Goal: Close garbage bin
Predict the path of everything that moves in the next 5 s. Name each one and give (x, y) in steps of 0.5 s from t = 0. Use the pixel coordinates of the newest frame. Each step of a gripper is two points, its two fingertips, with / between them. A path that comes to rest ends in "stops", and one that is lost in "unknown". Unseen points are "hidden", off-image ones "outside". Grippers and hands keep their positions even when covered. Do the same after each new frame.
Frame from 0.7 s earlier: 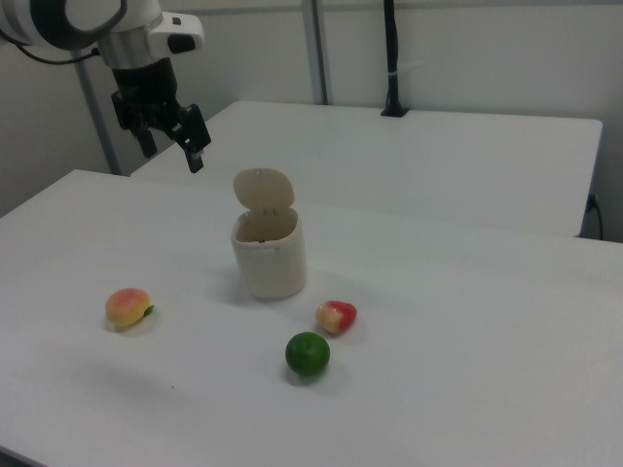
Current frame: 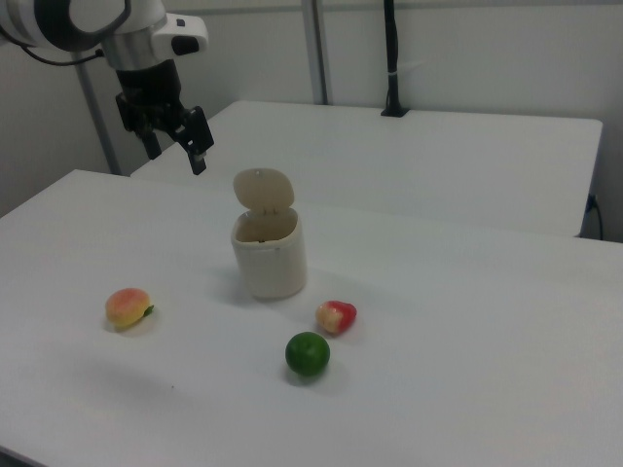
small beige garbage bin with hinged lid: (269, 238) (269, 238) (269, 238) (269, 238) (269, 238) (269, 238) (269, 238) (269, 242) (269, 245) (269, 249) (269, 252)
gripper: (201, 171)/(160, 158) (190, 174)/(175, 169) (182, 171)/(181, 171) (212, 147)/(211, 147) (249, 129)/(248, 129) (262, 140)/(261, 140) (259, 159)/(259, 159) (268, 172)/(267, 172) (266, 184)/(266, 183) (268, 202)/(267, 201) (271, 224)/(271, 224)

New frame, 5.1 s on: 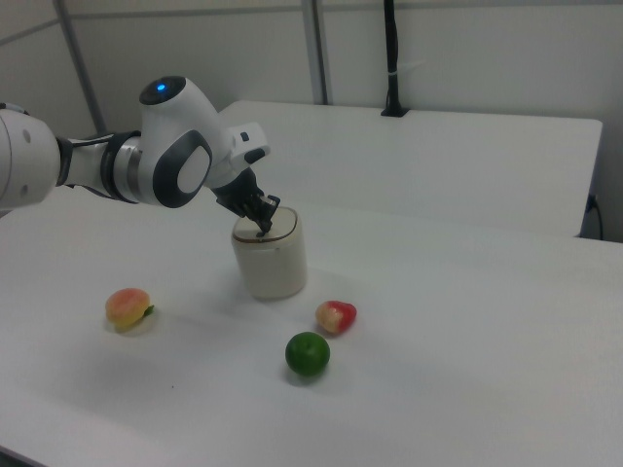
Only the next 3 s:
gripper: (271, 228)/(271, 228) (272, 232)/(271, 232) (271, 234)/(271, 234) (272, 228)/(271, 228) (257, 201)/(253, 200) (233, 179)/(197, 169) (201, 192)/(163, 181)

